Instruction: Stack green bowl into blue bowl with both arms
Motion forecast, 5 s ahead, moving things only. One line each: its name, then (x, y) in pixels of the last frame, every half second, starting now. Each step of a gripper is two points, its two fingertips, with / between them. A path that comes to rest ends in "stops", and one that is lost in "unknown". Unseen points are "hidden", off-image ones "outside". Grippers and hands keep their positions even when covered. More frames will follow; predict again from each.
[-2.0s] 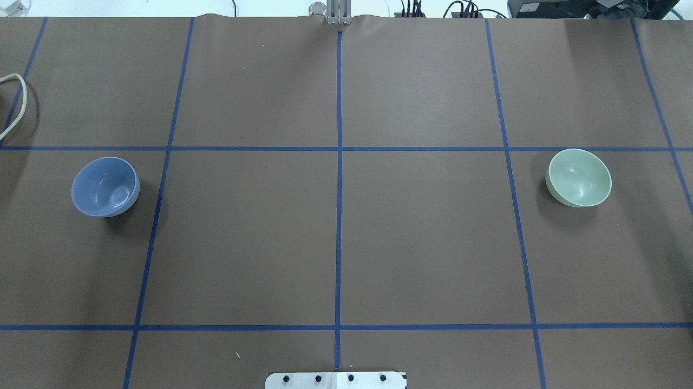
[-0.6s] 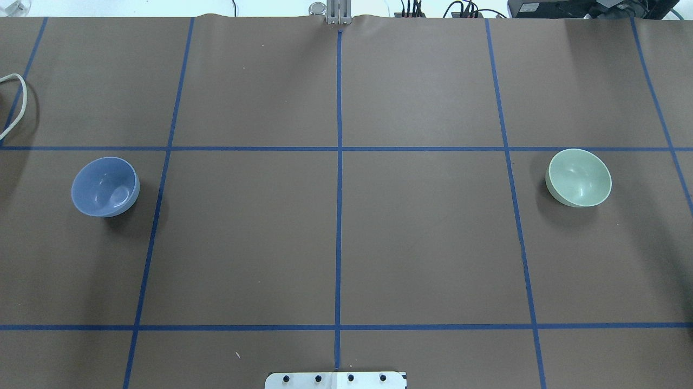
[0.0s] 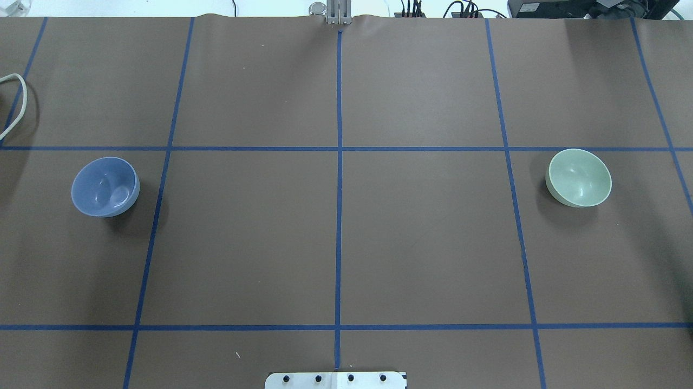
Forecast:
blue bowl: (105, 187) (105, 187) (105, 187) (105, 187) (106, 186) (111, 184) (134, 181) (254, 160) (337, 178) (346, 188) (344, 190)
robot's left gripper: outside outside (12, 163)/(52, 166) (49, 177)/(86, 182) (70, 180)/(88, 183) (85, 179)/(86, 179) (117, 163)/(119, 163) (230, 164)/(232, 163) (308, 182)/(310, 182) (315, 191)/(317, 191) (313, 193)/(315, 192)

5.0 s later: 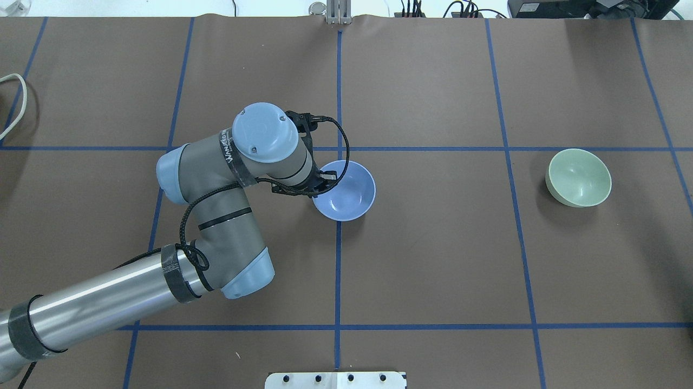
pale green bowl: (578, 178) (578, 178) (578, 178) (578, 178) (578, 178) (578, 178) (578, 178) (578, 178) (576, 177) (557, 164) (497, 147)
robot's left gripper: (313, 193)/(315, 193) (306, 192)/(319, 191) (250, 161)/(292, 158) (112, 118)/(157, 123) outside outside outside stops
robot's right gripper: outside outside outside outside outside (622, 144)/(662, 143) (590, 159)/(627, 156) (585, 170)/(618, 166) (595, 173)/(605, 172) (592, 166)/(594, 166) (509, 141)/(511, 142)

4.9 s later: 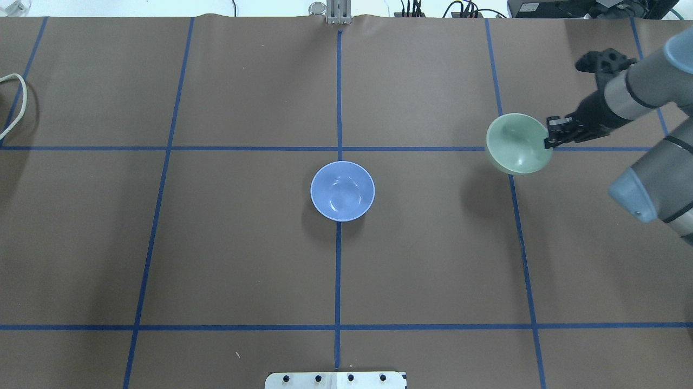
pale green bowl: (519, 144) (427, 157) (340, 170) (340, 185) stops
robot's right gripper: (540, 145)/(541, 145) (412, 156)/(414, 156) (370, 182)/(372, 182) (371, 195)/(372, 195) (372, 200)/(373, 200) (372, 199)/(374, 200) (364, 184)/(390, 191) (398, 139)/(439, 148) (508, 88)/(549, 93) (637, 94)/(680, 95) outside

